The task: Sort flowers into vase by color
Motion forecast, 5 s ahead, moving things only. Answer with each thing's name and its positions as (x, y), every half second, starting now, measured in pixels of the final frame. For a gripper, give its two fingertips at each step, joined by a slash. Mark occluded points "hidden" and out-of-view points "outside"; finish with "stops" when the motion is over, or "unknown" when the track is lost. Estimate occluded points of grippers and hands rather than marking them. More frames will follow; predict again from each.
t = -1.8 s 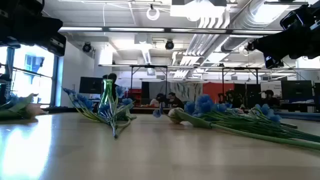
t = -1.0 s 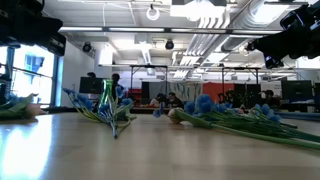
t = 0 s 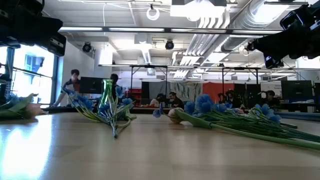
blue flower sprig: (238, 111) (238, 111) (238, 111) (238, 111) (238, 111) (238, 111) (238, 111) (238, 111) (238, 111) (213, 107) (187, 71)
robot's left gripper: (61, 24)/(61, 24) (61, 24)/(61, 24) (66, 19)/(65, 19) (58, 16)/(57, 16) (60, 16)/(60, 16) (68, 23)/(68, 23) (76, 32)/(76, 32) (80, 40)/(80, 40) (80, 40)/(80, 40) (81, 46)/(81, 46) (83, 27)/(83, 27)
robot's right gripper: (257, 44)/(253, 47) (257, 44)/(254, 47) (257, 44)/(253, 47) (255, 46)/(251, 48) (254, 46)/(251, 46) outside (231, 50)/(232, 57) (234, 95)/(243, 98) (240, 121)/(248, 121) (228, 114)/(229, 114) (184, 58)/(184, 58)

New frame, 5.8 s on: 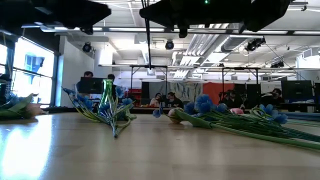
blue flower sprig: (146, 15) (148, 17) (149, 21) (132, 26) (119, 29) (113, 31) (108, 35) (111, 50) (113, 63) (114, 64) (114, 65)
robot's left gripper: (113, 12)/(110, 9) outside (158, 1)/outside outside (114, 13)/(114, 13) (111, 31)/(111, 31) (112, 38)/(112, 38) (109, 53)/(112, 51) (87, 54)/(91, 53) (78, 28)/(80, 22) (88, 16)/(82, 4)
robot's right gripper: (140, 13)/(140, 13) (141, 16)/(141, 16) (141, 20)/(141, 20) (146, 37)/(148, 39) (160, 51)/(167, 55) (153, 50)/(161, 55) (153, 50)/(161, 55) (154, 52)/(162, 57) (155, 57)/(163, 61) (202, 65)/(209, 72) (227, 70)/(236, 80)

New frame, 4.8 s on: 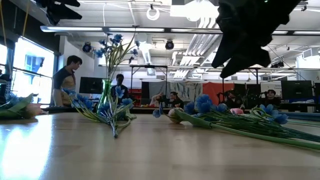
pink tulip: (234, 129) (234, 129) (234, 129) (234, 129) (234, 129) (202, 98) (180, 76) hidden hidden hidden hidden
robot's left gripper: (83, 19)/(81, 8) outside (103, 27)/(97, 21) (105, 40)/(100, 38) (105, 40)/(100, 38) (105, 39)/(100, 37) (105, 39)/(100, 37) (112, 27)/(108, 24) stops
robot's right gripper: (213, 68)/(221, 77) (232, 61)/(243, 70) (215, 101)/(229, 107) (202, 112)/(217, 115) (207, 130)/(209, 130) (171, 87)/(172, 87) (148, 55)/(148, 55) outside outside outside outside

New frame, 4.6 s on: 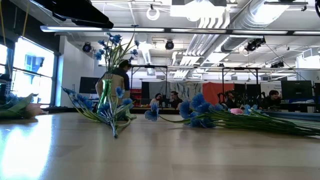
robot's left gripper: (113, 26)/(109, 22) (113, 26)/(108, 22) (113, 26)/(108, 22) (113, 26)/(108, 23) (111, 30)/(106, 26) (110, 33)/(105, 30) (108, 36)/(103, 34) (109, 33)/(104, 31) (109, 33)/(104, 31) (109, 33)/(104, 31) (113, 28)/(108, 26)
robot's right gripper: outside outside outside outside outside outside outside outside outside outside (233, 37)/(243, 37)

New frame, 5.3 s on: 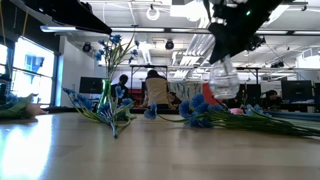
large blue flower sprig: (225, 117) (225, 117) (225, 117) (225, 117) (225, 117) (225, 117) (218, 118) (201, 95) (182, 55) (163, 16) (155, 0)
pink tulip: (213, 28) (204, 43) (196, 58) (195, 62) stops
clear glass vase: (223, 76) (216, 86) (209, 96) stops
robot's left gripper: (112, 32)/(107, 29) (111, 32)/(107, 30) (111, 33)/(107, 30) (110, 35)/(105, 33) (110, 34)/(106, 32) (112, 36)/(109, 34) (115, 40)/(113, 39) (115, 41)/(112, 39) (118, 34)/(114, 32) outside outside
robot's right gripper: (210, 62)/(217, 61) (199, 82)/(207, 83) (196, 88)/(207, 88) (209, 81)/(220, 82) (231, 67)/(241, 74) (307, 110)/(311, 125) (293, 144)/(292, 140) (230, 95)/(230, 95) outside outside outside

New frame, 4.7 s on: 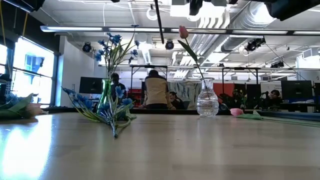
large blue flower sprig: (155, 0) (155, 1) (150, 3) (131, 4) (114, 11) (102, 20) (104, 33) (106, 38) (106, 46) (107, 54) (107, 60)
robot's left gripper: outside outside outside (136, 1)/(136, 1) (103, 3)/(103, 3) (108, 19)/(108, 19) (110, 29)/(110, 29) (113, 36)/(114, 36) (106, 49)/(110, 50) (95, 53)/(99, 53) (77, 34)/(80, 33)
robot's right gripper: outside outside (150, 0)/(150, 0) (168, 27)/(173, 36) (168, 37)/(174, 44) (167, 35)/(173, 43) stops

